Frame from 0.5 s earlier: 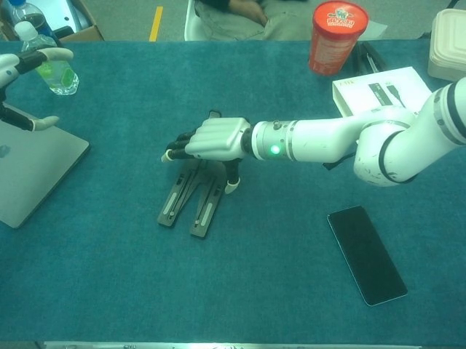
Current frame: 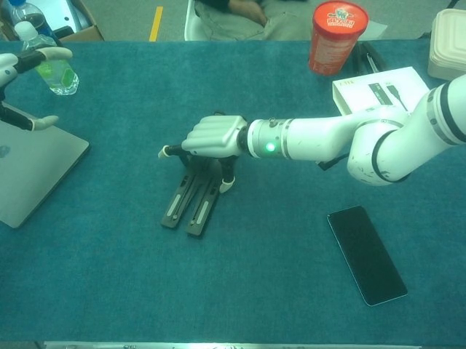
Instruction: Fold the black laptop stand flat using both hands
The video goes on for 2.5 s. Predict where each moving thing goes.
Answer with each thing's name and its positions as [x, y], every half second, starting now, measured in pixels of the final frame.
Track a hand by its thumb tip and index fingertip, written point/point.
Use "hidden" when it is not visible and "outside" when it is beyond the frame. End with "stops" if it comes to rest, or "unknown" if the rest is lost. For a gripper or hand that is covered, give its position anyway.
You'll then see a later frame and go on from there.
left robot hand: [58, 119]/[71, 55] [60, 119]/[74, 57] [58, 110]/[71, 45] [22, 95]/[30, 21] outside outside
right robot hand: [221, 191]/[159, 157] [221, 191]/[158, 156] [220, 174]/[159, 132] [316, 100]/[266, 35] outside outside

